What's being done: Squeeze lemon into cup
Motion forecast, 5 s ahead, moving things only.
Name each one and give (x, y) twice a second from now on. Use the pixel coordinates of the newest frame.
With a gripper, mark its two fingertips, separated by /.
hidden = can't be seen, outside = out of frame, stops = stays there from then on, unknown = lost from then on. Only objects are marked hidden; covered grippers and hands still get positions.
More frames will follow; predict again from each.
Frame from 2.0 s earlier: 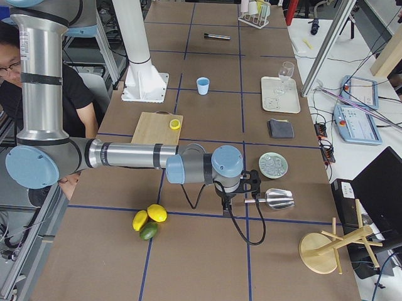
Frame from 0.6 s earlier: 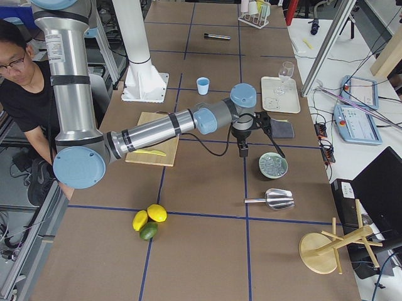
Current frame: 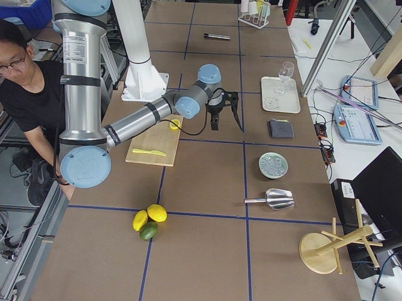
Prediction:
robot's right gripper: (219, 115)/(218, 131) (197, 107)/(194, 121) (181, 109)/(177, 122) (176, 115)/(173, 127) (175, 119)/(172, 131) (174, 120)/(171, 132) (174, 120)/(171, 131) (174, 121)/(172, 129) (174, 121)/(172, 128) (174, 120)/(172, 127) (174, 115)/(172, 122)

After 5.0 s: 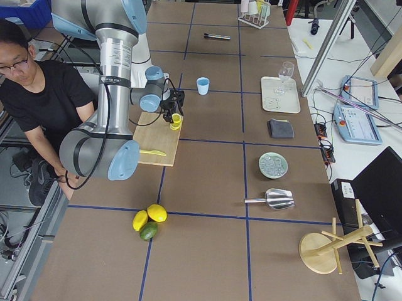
yellow lemon slice: (177, 118) (185, 104) (193, 90) (201, 76) (203, 76) (204, 77) (204, 78) hidden hidden hidden hidden
robot's left gripper: outside outside outside outside outside outside outside outside outside outside outside/(229, 3)
robot's right gripper: (174, 114)/(173, 122) (183, 104)/(181, 112) (195, 82)/(192, 89) (199, 73)/(197, 78) (200, 73)/(197, 78) (202, 75)/(199, 80) (202, 76)/(200, 81) (203, 73)/(199, 82) (207, 75)/(204, 85) (218, 82)/(216, 93) (226, 90)/(226, 103)

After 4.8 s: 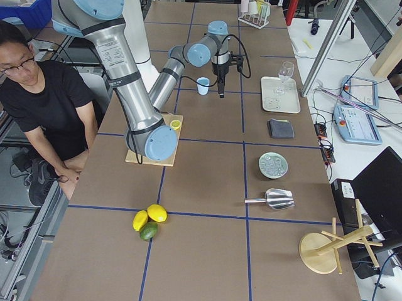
steel muddler with black tip: (217, 36) (217, 36) (217, 36) (217, 36) (217, 36) (220, 34) (222, 32) (224, 29) (233, 22) (235, 24) (237, 27)
robot's left gripper: outside (228, 12)/(225, 17) (226, 25)/(224, 30) (225, 31)/(223, 37) (224, 34)/(222, 39) (223, 36)/(221, 40) (222, 38)/(221, 40) (228, 31)/(227, 33) (241, 18)/(240, 21) (248, 21)/(246, 23) (250, 23)/(249, 24)
robot's right gripper: (222, 86)/(222, 98) (229, 100)/(231, 114) (234, 115)/(237, 133) (233, 123)/(237, 141) (234, 123)/(237, 141) (234, 123)/(237, 141) (234, 122)/(237, 140) (235, 120)/(238, 139) (235, 121)/(238, 139) (236, 124)/(239, 143) (233, 140)/(234, 160)

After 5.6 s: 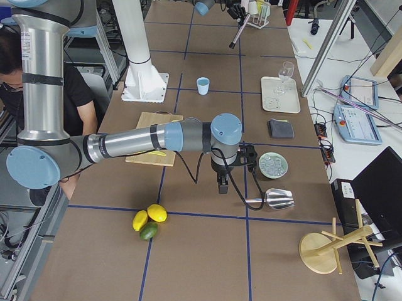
steel muddler with black tip: (240, 31) (230, 42) (220, 52) (211, 61) (210, 64) (209, 67) (206, 72) (207, 71) (209, 66) (211, 61) (212, 52)
robot's left gripper: (244, 27)/(242, 28) (233, 41)/(231, 41) (222, 50)/(219, 51) (216, 56)/(213, 56) (214, 60)/(211, 60) (213, 63)/(210, 64) (210, 68)/(207, 68) (210, 69)/(207, 70) (210, 64)/(207, 65) (216, 54)/(213, 55) (225, 46)/(222, 47)
robot's right gripper: (219, 169)/(221, 191) (215, 176)/(216, 198) (214, 177)/(215, 199) (214, 177)/(214, 199) (214, 177)/(215, 199) (214, 176)/(215, 198) (215, 175)/(216, 198) (216, 175)/(217, 197) stops

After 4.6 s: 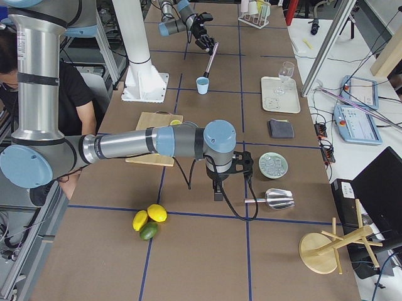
steel muddler with black tip: (211, 60) (213, 50) (214, 39) (213, 35) (209, 36) (212, 38) (213, 37) stops
robot's left gripper: (218, 51)/(215, 52) (226, 46)/(223, 46) (222, 37)/(221, 37) (217, 33)/(216, 33) (214, 36)/(214, 37) (218, 37)/(218, 39) (220, 37)/(219, 40) (220, 37)/(220, 39) (220, 36)/(220, 40) (223, 33)/(222, 41) (233, 25)/(232, 32)
robot's right gripper: (217, 174)/(218, 196) (217, 172)/(218, 195) (218, 168)/(220, 191) (219, 167)/(220, 189) (220, 166)/(222, 188) (222, 165)/(224, 187) stops

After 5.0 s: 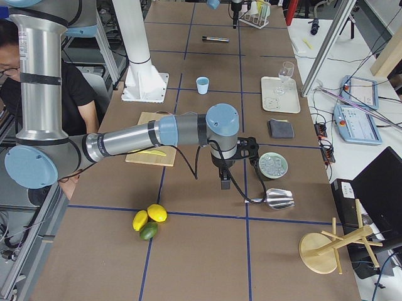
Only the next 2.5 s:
robot's left gripper: (234, 24)/(233, 31) (242, 2)/(240, 9) outside outside stops
robot's right gripper: (223, 163)/(225, 185) (220, 174)/(221, 196) (222, 187)/(223, 209) (223, 191)/(225, 214) stops

